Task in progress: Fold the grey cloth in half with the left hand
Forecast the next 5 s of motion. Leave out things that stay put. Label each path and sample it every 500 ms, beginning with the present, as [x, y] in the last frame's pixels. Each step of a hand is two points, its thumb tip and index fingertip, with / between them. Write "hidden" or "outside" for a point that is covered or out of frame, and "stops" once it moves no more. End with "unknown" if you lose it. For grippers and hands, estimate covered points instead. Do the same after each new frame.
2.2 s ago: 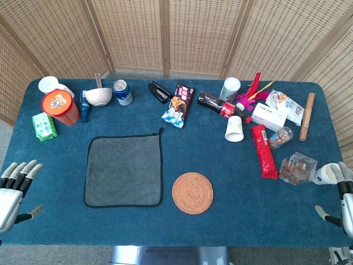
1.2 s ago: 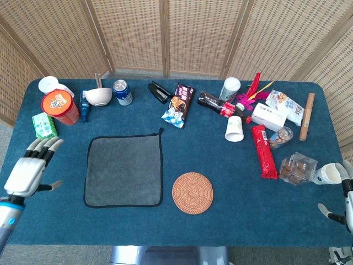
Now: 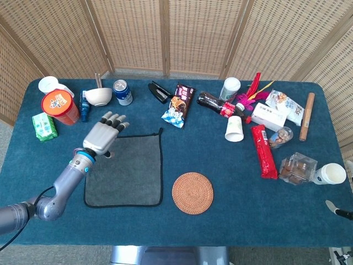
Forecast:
left robot hand: [113, 155]/[129, 124] [127, 168]/[149, 150] [147, 169]/[166, 159] [160, 168]/[175, 160] [160, 169]/[173, 163] [159, 169]/[170, 165] [160, 169]/[167, 166] [160, 169]/[165, 166] [161, 168]/[164, 167] [156, 168]/[159, 166] [140, 169]/[143, 167]

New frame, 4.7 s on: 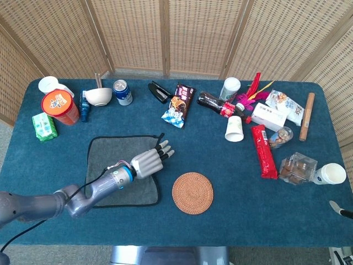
grey cloth with blue underside: [122, 171] [117, 172] [114, 172] [111, 172] [106, 172] stops
left robot hand: [151, 167]/[154, 166] [132, 170]/[135, 168] [119, 169]/[122, 167] [109, 169]/[113, 168] [100, 170]/[103, 169] [94, 170]/[98, 168] [95, 171]/[98, 169] [90, 172]/[94, 170] [90, 172]/[98, 166] [94, 173]/[116, 159] [105, 174]/[130, 160]
right robot hand: [330, 201]/[352, 162] [327, 202]/[349, 162] [325, 203]/[346, 162] [324, 203]/[346, 162] [323, 203]/[344, 162] [322, 203]/[341, 163] [322, 203]/[341, 163] [321, 203]/[340, 163] [320, 204]/[339, 163] stops

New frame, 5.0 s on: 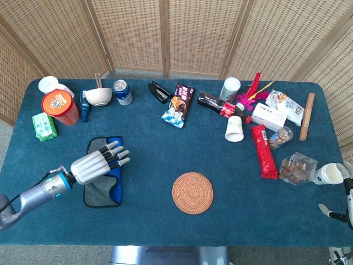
left robot hand: [105, 174]/[130, 160] [121, 189]/[137, 182] [118, 188]/[131, 181] [116, 187]/[128, 180] [115, 185]/[124, 180] [115, 184]/[120, 181] [112, 185]/[116, 183] [104, 192]/[109, 190] [95, 198]/[100, 195] [90, 200]/[95, 197] [88, 201]/[93, 199]
right robot hand: [319, 204]/[337, 164] [320, 204]/[340, 163] [320, 204]/[340, 163] [320, 204]/[339, 164] [319, 205]/[338, 164] [318, 205]/[337, 164] [318, 205]/[336, 164] [314, 206]/[331, 166] [310, 207]/[325, 167] [308, 208]/[322, 167] [308, 208]/[321, 167]

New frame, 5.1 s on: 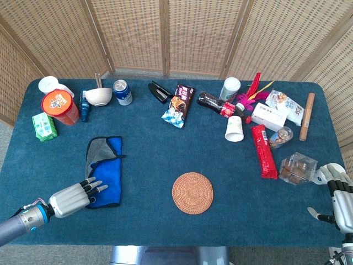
left robot hand: [88, 202]/[93, 200] [84, 204]/[89, 202] [79, 204]/[85, 202] [79, 198]/[96, 188] [87, 180]/[106, 169] [97, 168]/[116, 158] [100, 164]/[117, 156] [104, 162]/[120, 154] [110, 161]/[125, 152] [113, 160]/[128, 153] [114, 159]/[125, 155]

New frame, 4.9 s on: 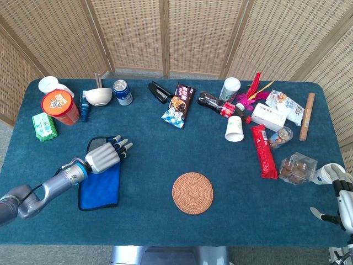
left robot hand: [114, 159]/[125, 156] [116, 158]/[126, 155] [117, 158]/[127, 155] [117, 158]/[126, 156] [117, 157]/[123, 155] [116, 156]/[120, 154] [110, 153]/[113, 151] [103, 149]/[106, 147] [95, 144]/[98, 143] [87, 141]/[92, 138] [84, 142]/[92, 131]
right robot hand: [311, 208]/[326, 166] [310, 208]/[326, 166] [310, 208]/[325, 166] [309, 208]/[324, 167] [309, 209]/[323, 167] [309, 209]/[322, 167] [307, 209]/[320, 167] [305, 209]/[317, 168] [303, 210]/[315, 169] [302, 211]/[313, 169] [301, 211]/[312, 169]

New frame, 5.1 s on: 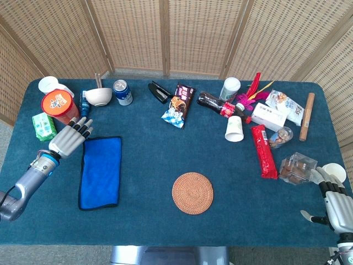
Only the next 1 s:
left robot hand: [83, 142]/[92, 129] [74, 143]/[90, 121] [70, 147]/[87, 120]
right robot hand: [301, 211]/[312, 169] [300, 211]/[311, 169] [308, 207]/[320, 166]

